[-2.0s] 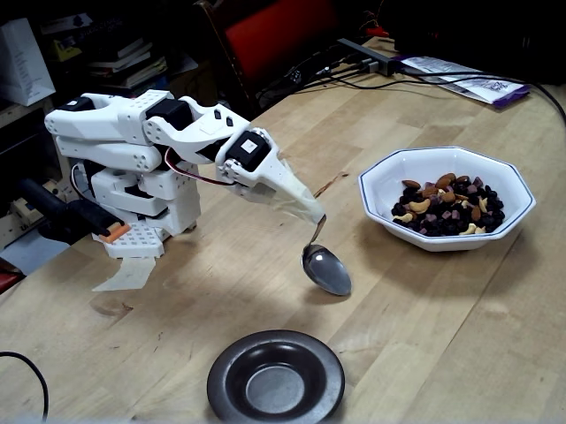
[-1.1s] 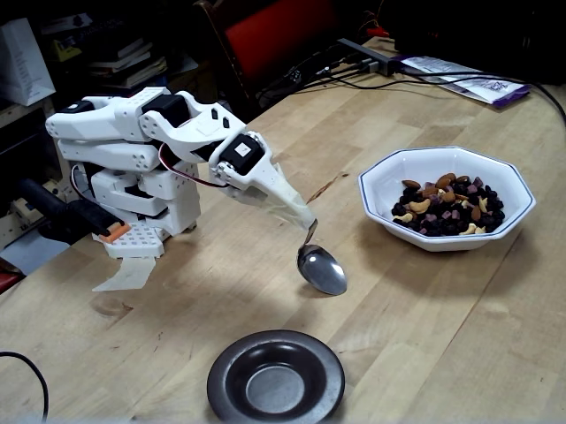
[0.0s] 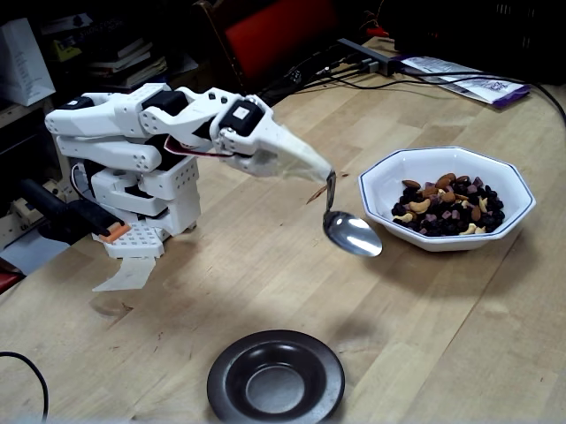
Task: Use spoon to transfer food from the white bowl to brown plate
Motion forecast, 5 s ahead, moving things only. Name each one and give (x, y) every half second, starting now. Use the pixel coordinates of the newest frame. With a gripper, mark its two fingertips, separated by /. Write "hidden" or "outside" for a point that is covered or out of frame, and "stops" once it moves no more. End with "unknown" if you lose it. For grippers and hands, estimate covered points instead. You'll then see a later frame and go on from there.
metal spoon: (347, 223) (337, 150) (331, 107) (340, 118) (363, 128) (372, 135) (369, 156) (373, 175) (388, 190) (402, 199) (410, 202)
gripper: (324, 161)/(323, 160) (301, 87)/(300, 86) (297, 54)/(297, 53) (336, 68)/(336, 67) (377, 59)/(378, 58) (383, 72)/(384, 72) (391, 114)/(392, 114) (391, 122)/(392, 122) (412, 144)/(413, 144) (407, 168)/(408, 167) (402, 177)/(402, 176)

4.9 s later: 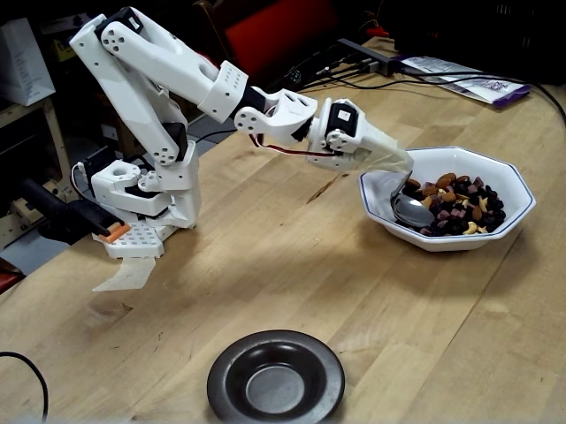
metal spoon: (409, 202) (411, 203) (416, 203) (426, 204) (433, 205) (433, 206) (439, 196) (445, 186) (451, 177) (447, 196) (443, 215)
portion of dried fruit: (452, 220) (453, 220) (455, 220) (457, 219) (459, 219) (459, 219) (462, 211) (465, 203) (468, 194) (466, 215) (464, 236)
gripper: (402, 177)/(403, 177) (407, 168)/(407, 168) (403, 186)/(404, 186) (418, 186)/(418, 186) (432, 170)/(432, 170) (436, 168)/(436, 167) (437, 166)/(438, 165) (439, 155)/(439, 154) (442, 126)/(442, 125) (439, 103)/(438, 102) (409, 146)/(408, 145)

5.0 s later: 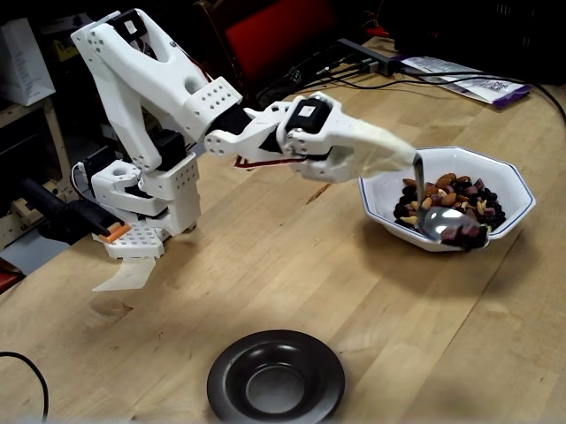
metal spoon: (443, 215) (402, 264) (358, 285) (320, 286) (294, 310) (286, 332) (286, 332) (301, 322) (302, 322) (303, 322) (308, 318)
portion of dried fruit: (464, 236) (421, 290) (374, 314) (334, 316) (302, 344) (283, 380) (279, 381) (281, 379) (276, 384) (275, 385) (270, 391)
gripper: (409, 146)/(408, 145) (363, 187)/(362, 186) (327, 212)/(326, 210) (299, 213)/(298, 212) (266, 236)/(265, 235) (266, 269)/(265, 268) stops

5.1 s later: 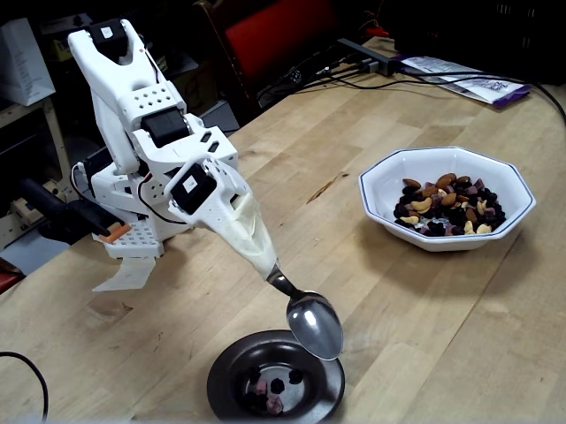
metal spoon: (309, 317) (303, 311) (317, 261) (302, 257) (299, 246) (303, 227) stops
gripper: (269, 266)/(267, 266) (276, 263)/(275, 263) (295, 182)/(294, 181) (303, 201)/(303, 201) (301, 193)/(301, 193) (301, 173)/(301, 172) stops

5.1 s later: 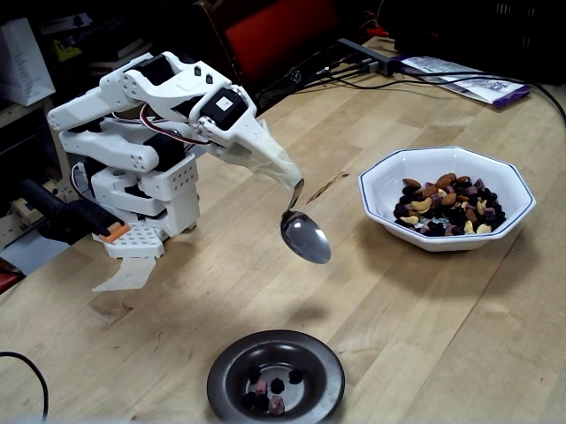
metal spoon: (303, 227) (303, 227) (303, 227) (303, 227) (303, 227) (303, 227) (298, 244) (297, 249) stops
gripper: (300, 172)/(300, 171) (300, 172)/(300, 171) (300, 172)/(300, 171) (300, 172)/(300, 171) (300, 172)/(300, 171) (300, 172)/(300, 171) (301, 194)/(301, 194) stops

